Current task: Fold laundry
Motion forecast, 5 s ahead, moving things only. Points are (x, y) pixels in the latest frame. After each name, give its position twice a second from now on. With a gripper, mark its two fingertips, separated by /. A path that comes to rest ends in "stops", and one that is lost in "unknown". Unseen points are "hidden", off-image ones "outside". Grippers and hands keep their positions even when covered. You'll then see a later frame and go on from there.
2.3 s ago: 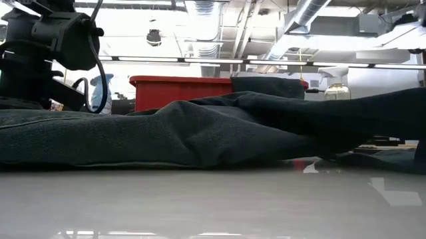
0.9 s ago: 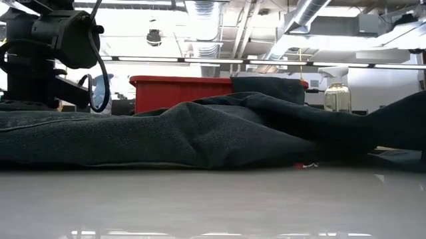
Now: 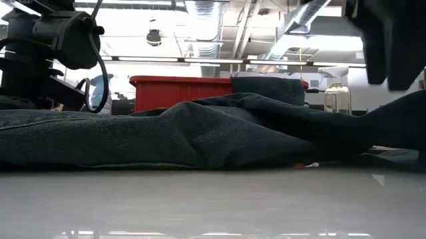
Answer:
dark blue jeans: (213, 134) (219, 131) (246, 119) (249, 117) (210, 135) (210, 135) (210, 135) (210, 135) (210, 135) (220, 132) (232, 125)
robot's left gripper: (15, 152)/(9, 156) (12, 152)/(4, 156) (15, 149)/(8, 154) (10, 147)/(3, 152) (9, 146)/(3, 151) outside outside outside outside (2, 148)/outside outside
robot's right gripper: (399, 93)/(377, 84) (392, 121)/(389, 109) (336, 33)/(336, 34) (305, 20)/(305, 20) (307, 65)/(310, 66) (306, 55)/(317, 56) (315, 100)/(333, 99) (321, 132)/(342, 131) (344, 161)/(358, 157) (348, 110)/(348, 110) (365, 26)/(365, 27)

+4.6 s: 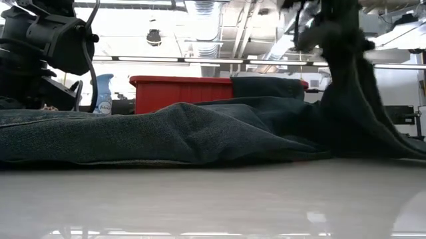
dark blue jeans: (223, 131) (235, 124) (240, 121) (240, 121) (240, 121) (240, 121) (240, 121) (239, 121) (233, 121) (226, 118) (222, 116)
robot's left gripper: (1, 147)/outside outside (11, 113)/(7, 115) (101, 22)/(102, 10) (61, 73)/(54, 64) (73, 102)/(65, 91) (45, 132)/(42, 122) (5, 157)/outside (8, 131)/(8, 131) (34, 72)/(34, 72) (30, 74)/(30, 74)
robot's right gripper: (344, 92)/(344, 92) (364, 19)/(364, 19) (366, 34)/(366, 34) (372, 33)/(372, 33) (374, 30)/(374, 30) (378, 28)/(377, 29) (376, 27)/(376, 27) (373, 25)/(373, 25) (373, 30)/(373, 30) (366, 33)/(366, 34) outside

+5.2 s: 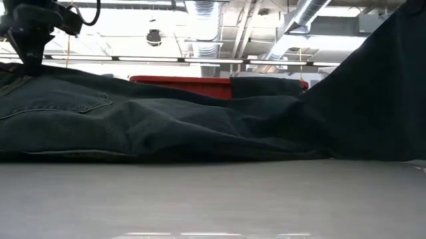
dark blue jeans: (222, 116) (217, 117) (213, 117) (208, 121) (206, 120) (203, 120) (202, 118) (194, 116) (174, 107) (176, 112) (178, 122)
robot's left gripper: (32, 74)/(32, 74) (34, 74)/(34, 74) (37, 74)/(37, 74) (40, 75)/(40, 75) (44, 75)/(44, 75) (52, 74)/(52, 74) (52, 74)/(52, 74) (54, 73)/(54, 73) outside outside outside
robot's right gripper: (424, 12)/(425, 12) outside outside outside (405, 81)/(406, 80) (357, 81)/(357, 81) (326, 45)/(326, 45) (308, 50)/(308, 49) (319, 66)/(319, 65) (329, 77)/(329, 76) (365, 75)/(365, 75)

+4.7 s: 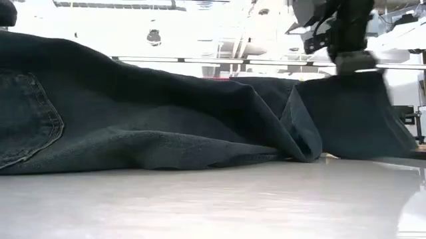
dark blue jeans: (183, 118) (175, 124) (170, 131) (169, 137) (163, 134) (150, 127) stops
robot's left gripper: outside outside outside outside outside outside outside outside (91, 32)/(89, 27) (25, 123)/(25, 123) (19, 160)/(19, 160)
robot's right gripper: (342, 84)/(342, 83) outside outside outside outside outside outside outside outside outside outside

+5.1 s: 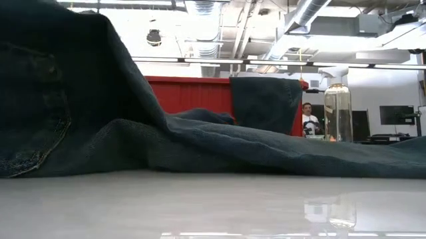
dark blue jeans: (152, 129) (160, 133) (163, 135) stops
robot's left gripper: (37, 158)/(37, 158) (93, 139)/(93, 139) (123, 93)/(123, 93) (116, 108)/(116, 108) (117, 110)/(117, 110) (116, 110)/(116, 110) (114, 107)/(114, 107) (115, 107)/(115, 107) (142, 44)/(142, 44) (138, 11)/(138, 11) (125, 56)/(125, 56)
robot's right gripper: outside outside outside outside outside outside (192, 27)/(195, 43) (220, 90)/(217, 95) (210, 118)/(213, 119) (198, 109)/(203, 112) (201, 136)/(208, 136)

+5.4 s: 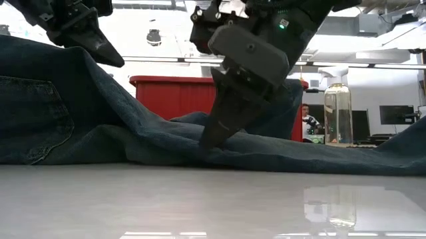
dark blue jeans: (165, 135) (165, 135) (165, 135) (165, 135) (165, 135) (165, 135) (172, 122) (180, 114) (183, 120) stops
robot's left gripper: (123, 63)/(123, 63) (115, 83)/(115, 83) (111, 93)/(111, 93) (116, 84)/(116, 84) (111, 102)/(111, 102) (109, 103)/(109, 103) (106, 109)/(106, 109) (105, 111)/(105, 111) (103, 112)/(103, 112) (88, 131)/(88, 131) (95, 97)/(95, 97)
robot's right gripper: (204, 148)/(213, 144) (223, 154)/(227, 150) (226, 150)/(227, 149) (166, 93)/(180, 98) (164, 133)/(177, 129) (201, 157)/(206, 152) (197, 114)/(197, 114) (211, 28)/(211, 28) (303, 82)/(301, 82) (311, 68)/(302, 71) outside/(367, 58)

